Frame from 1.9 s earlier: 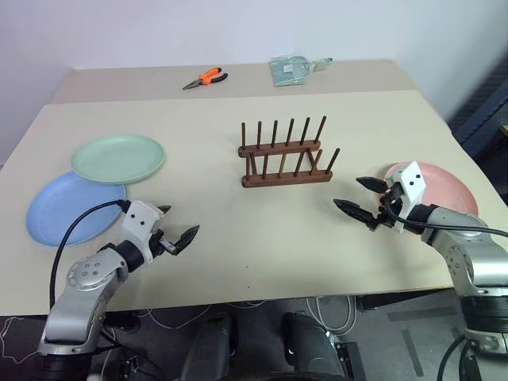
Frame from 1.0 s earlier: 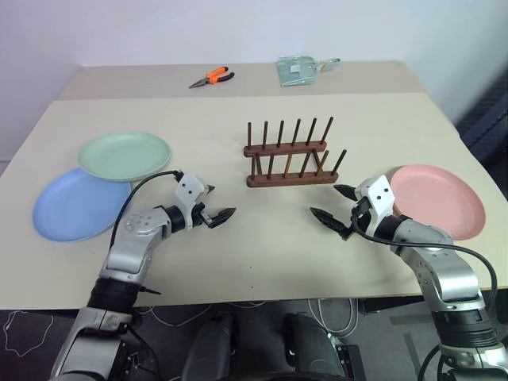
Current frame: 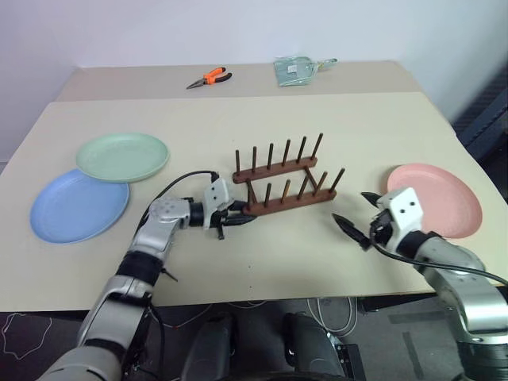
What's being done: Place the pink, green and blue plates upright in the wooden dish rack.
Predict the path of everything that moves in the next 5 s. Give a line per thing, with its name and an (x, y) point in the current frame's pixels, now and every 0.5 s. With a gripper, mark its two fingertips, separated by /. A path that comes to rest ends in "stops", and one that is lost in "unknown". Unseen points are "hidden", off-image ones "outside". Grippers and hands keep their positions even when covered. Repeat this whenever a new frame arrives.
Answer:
wooden dish rack: (284, 179) (277, 190) (277, 190) (273, 170) (271, 166) (271, 166) (276, 165) stops
pink plate: (434, 201) (430, 199) (432, 201) (428, 200) (428, 199) (430, 195) (359, 92) (328, 99) (323, 129) (323, 136) (324, 136)
left gripper: (248, 204)/(257, 217) (227, 228)/(232, 235) (248, 227)/(250, 230) (244, 197)/(246, 200) (251, 211)/(254, 214) (261, 214)/(263, 217) (254, 200)/(256, 202) (254, 194)/(257, 197) (240, 183)/(257, 195) (182, 161)/(203, 173) (125, 165)/(131, 171)
right gripper: (331, 213)/(360, 193) (334, 231)/(344, 222) (320, 223)/(322, 220) (312, 201)/(315, 197) (355, 206)/(375, 193) (384, 204)/(394, 195) (355, 80)/(361, 80) (331, 77)/(337, 78) (335, 84)/(359, 84) (318, 98)/(350, 78) (276, 134)/(306, 94)

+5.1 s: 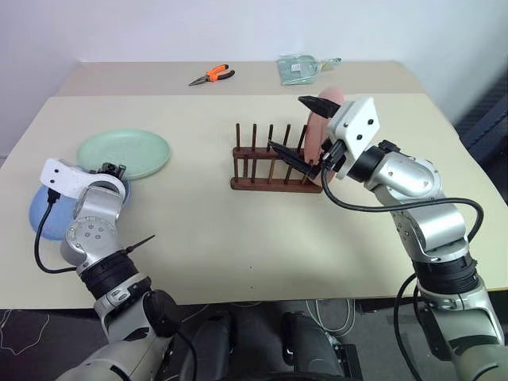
green plate: (124, 154) (220, 77) (243, 73) (264, 50) (277, 86) (278, 126) (278, 134) (282, 134) (286, 134) (279, 134) (278, 134)
blue plate: (79, 202) (77, 202) (75, 204) (75, 204) (72, 206) (71, 206) (72, 205) (76, 201) (102, 151) (194, 83) (222, 57)
left gripper: (113, 166)/(117, 171) (184, 93)/(186, 92) (210, 82)/(215, 79) (129, 116)/(159, 118) (189, 168)/(214, 180) (215, 184)/(243, 202) (172, 191)/(194, 204) (76, 217)/(82, 223) (63, 172)/(66, 170) (139, 87)/(144, 83) (112, 93)/(133, 90)
right gripper: (268, 141)/(298, 98) (242, 164)/(259, 115) (246, 143)/(246, 125) (258, 101)/(272, 98) (268, 107)/(284, 108) (262, 115)/(287, 113) (242, 122)/(271, 94) (213, 158)/(231, 109) (209, 168)/(224, 116) (208, 147)/(212, 114) (206, 115)/(211, 104)

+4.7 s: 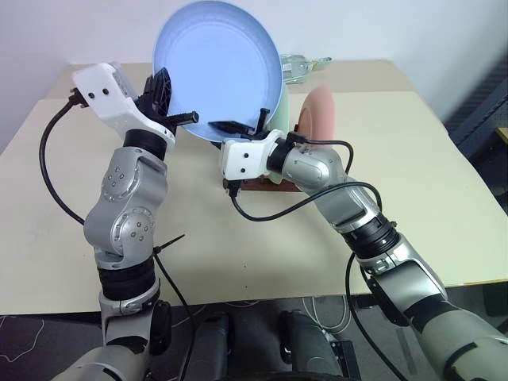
green plate: (277, 133) (279, 134) (279, 133) (277, 132) (282, 132) (290, 133) (291, 134) (294, 134) (295, 135) (288, 133) (280, 132)
blue plate: (217, 72) (224, 46) (227, 63) (236, 100) (246, 100) (241, 90) (238, 113) (236, 133) stops
left gripper: (160, 71)/(165, 67) (80, 108)/(112, 104) (100, 153)/(135, 153) (159, 185)/(184, 190) (170, 188)/(194, 195) (174, 189)/(199, 196) (177, 190)/(201, 198) (181, 190)/(205, 199) (210, 193)/(231, 207) (244, 200)/(263, 219) (240, 202)/(259, 221)
right gripper: (209, 138)/(208, 123) (204, 100)/(213, 91) (211, 85)/(225, 82) (227, 89)/(242, 90) (237, 80)/(250, 83) (232, 62)/(248, 66) (223, 71)/(245, 77) (229, 80)/(253, 82) (288, 114)/(297, 104) (307, 157)/(308, 153) (299, 161)/(301, 157)

